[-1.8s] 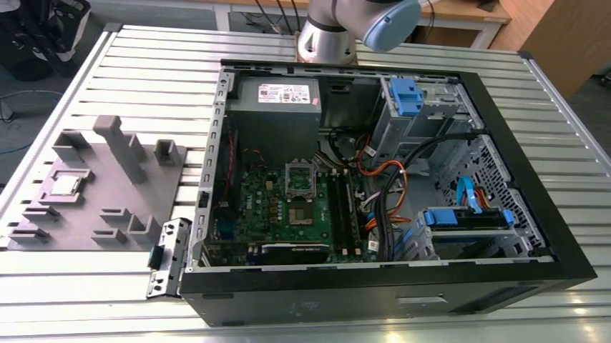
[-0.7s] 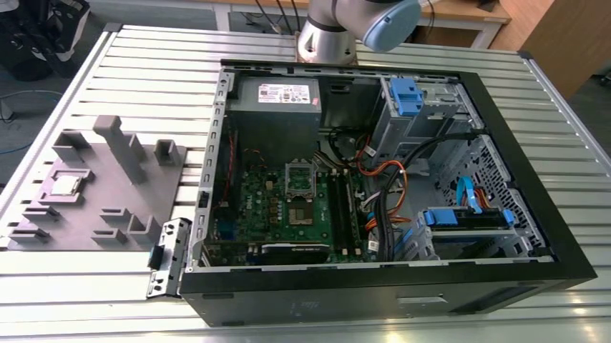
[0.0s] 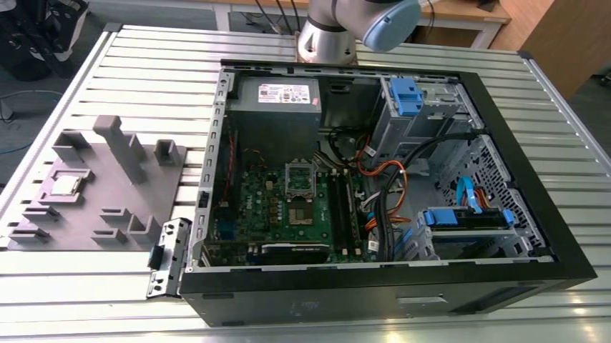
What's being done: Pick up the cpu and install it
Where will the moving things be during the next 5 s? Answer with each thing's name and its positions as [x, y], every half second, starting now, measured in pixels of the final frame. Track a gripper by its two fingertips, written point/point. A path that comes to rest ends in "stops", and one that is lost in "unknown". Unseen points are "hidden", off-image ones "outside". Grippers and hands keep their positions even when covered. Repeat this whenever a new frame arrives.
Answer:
gripper: [72, 85]/[71, 85] [71, 85]/[71, 85] [71, 85]/[71, 85] [70, 86]/[70, 86] [68, 87]/[67, 87] [64, 90]/[63, 90] [62, 96]/[62, 96] [60, 101]/[60, 101] stops

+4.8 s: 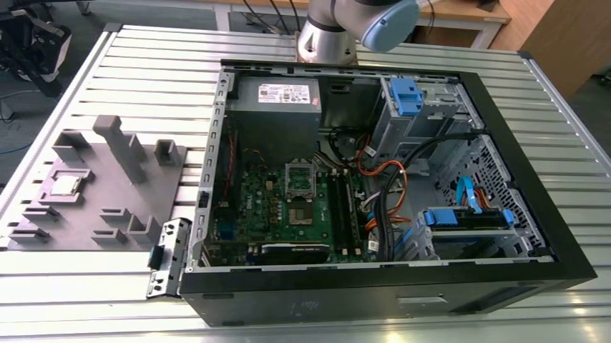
gripper: [60, 103]/[59, 103] [60, 103]/[59, 103] [60, 103]/[59, 103] [58, 106]/[58, 106] [56, 111]/[56, 111] [53, 117]/[53, 117] [51, 125]/[50, 125] [49, 134]/[48, 134] [47, 142]/[47, 142] [47, 149]/[46, 149] [47, 155]/[47, 155]

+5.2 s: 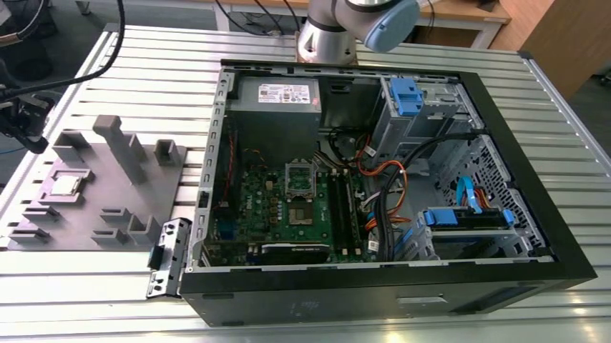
gripper: [47, 158]/[47, 158] [48, 165]/[47, 165] [49, 171]/[49, 171] [51, 176]/[51, 176] [54, 180]/[53, 180] [57, 183]/[56, 183] [60, 186]/[59, 186] stops

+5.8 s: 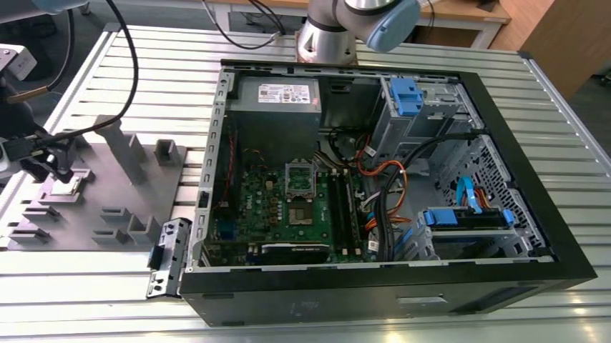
gripper: [72, 188]/[55, 187] [77, 188]/[49, 186] [80, 187]/[44, 186] [83, 190]/[47, 189] [86, 193]/[51, 191] [86, 193]/[51, 192] [88, 193]/[54, 192] stops

